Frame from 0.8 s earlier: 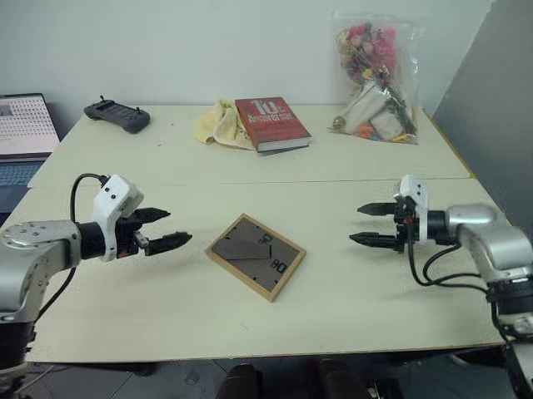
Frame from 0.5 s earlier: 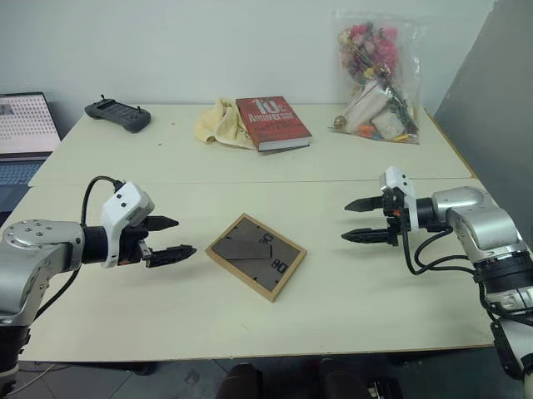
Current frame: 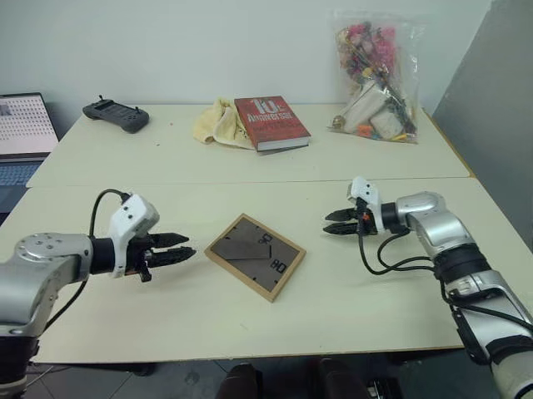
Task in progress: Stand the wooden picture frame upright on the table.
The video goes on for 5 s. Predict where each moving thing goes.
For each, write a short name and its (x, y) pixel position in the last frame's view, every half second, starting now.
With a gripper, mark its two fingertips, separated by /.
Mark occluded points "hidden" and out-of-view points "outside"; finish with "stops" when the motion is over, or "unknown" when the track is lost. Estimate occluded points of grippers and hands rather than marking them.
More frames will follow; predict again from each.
wooden picture frame: (256, 257) (258, 255) (271, 249) (277, 247) (277, 247) (270, 248) (263, 250) (267, 216) (271, 180) (265, 178) (265, 189)
left gripper: (189, 239)/(197, 251) (222, 262)/(223, 264) (235, 261)/(237, 264) (229, 259)/(231, 260) (231, 272)/(235, 266) (251, 273)/(258, 266) (263, 271)/(269, 267) (270, 242)/(275, 238) (275, 210)/(279, 205) (270, 209)/(275, 204) (268, 215)/(272, 212)
right gripper: (325, 218)/(322, 229) (305, 241)/(304, 244) (312, 244)/(311, 247) (318, 233)/(317, 236) (314, 234)/(313, 236) (300, 242)/(300, 244) (296, 243)/(296, 245) (299, 192)/(296, 199) (284, 140)/(275, 160) (258, 142)/(252, 174) (310, 157)/(300, 189)

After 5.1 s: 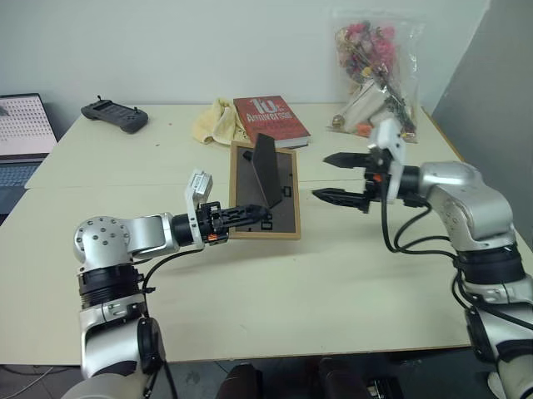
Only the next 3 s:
wooden picture frame: (265, 191) (271, 200) (275, 202) (282, 199) (277, 191) (277, 192) (281, 190)
left gripper: (267, 217)/(272, 214) (271, 222)/(275, 219) (274, 224)/(278, 221) (248, 206)/(253, 193) (228, 217)/(248, 220) (216, 228)/(247, 246) (216, 224)/(244, 243)
right gripper: (323, 160)/(311, 192) (304, 160)/(296, 190) (292, 168)/(292, 184) (296, 170)/(300, 188) (286, 194)/(285, 205) (287, 216)/(280, 224) (314, 214)/(304, 235)

